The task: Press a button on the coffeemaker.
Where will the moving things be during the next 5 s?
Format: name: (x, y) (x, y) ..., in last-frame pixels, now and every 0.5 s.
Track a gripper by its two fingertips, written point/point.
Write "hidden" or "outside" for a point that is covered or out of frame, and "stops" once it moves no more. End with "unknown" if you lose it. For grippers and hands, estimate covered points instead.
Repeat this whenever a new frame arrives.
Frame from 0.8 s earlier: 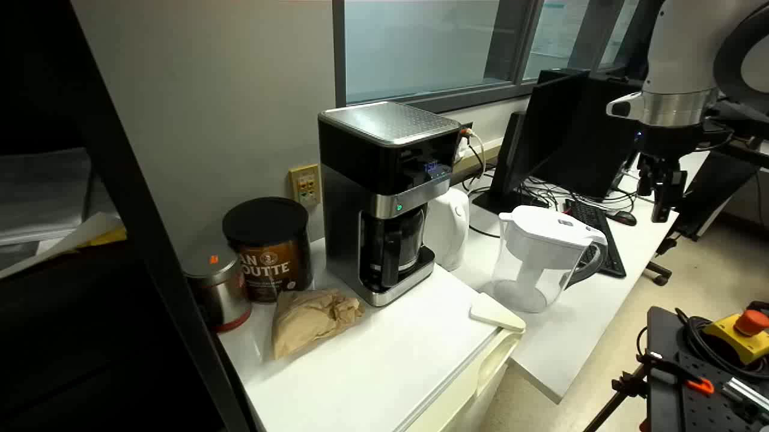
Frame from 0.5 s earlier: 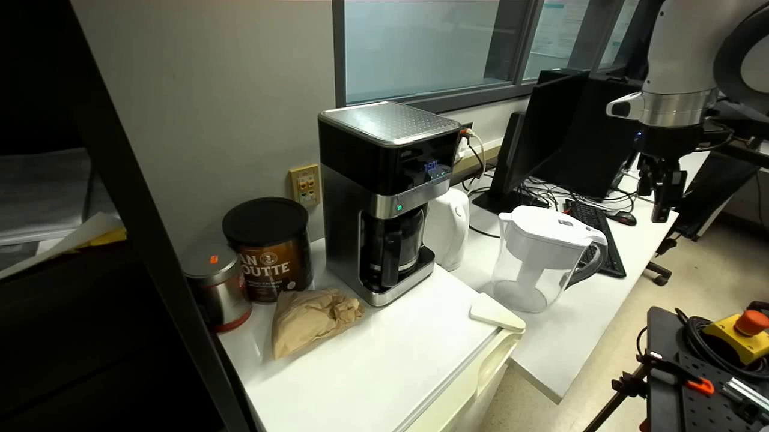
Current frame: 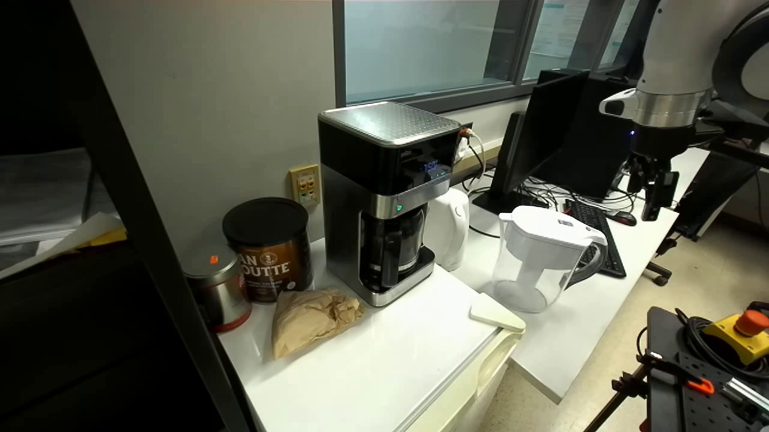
gripper: (635, 193)/(648, 220) (598, 184)/(613, 216) (561, 191)/(570, 212) (533, 201)/(533, 202) (505, 199)/(505, 199) (482, 188)/(482, 188) (465, 184)/(465, 184) (455, 180)/(456, 180) (450, 178)/(450, 179) stops

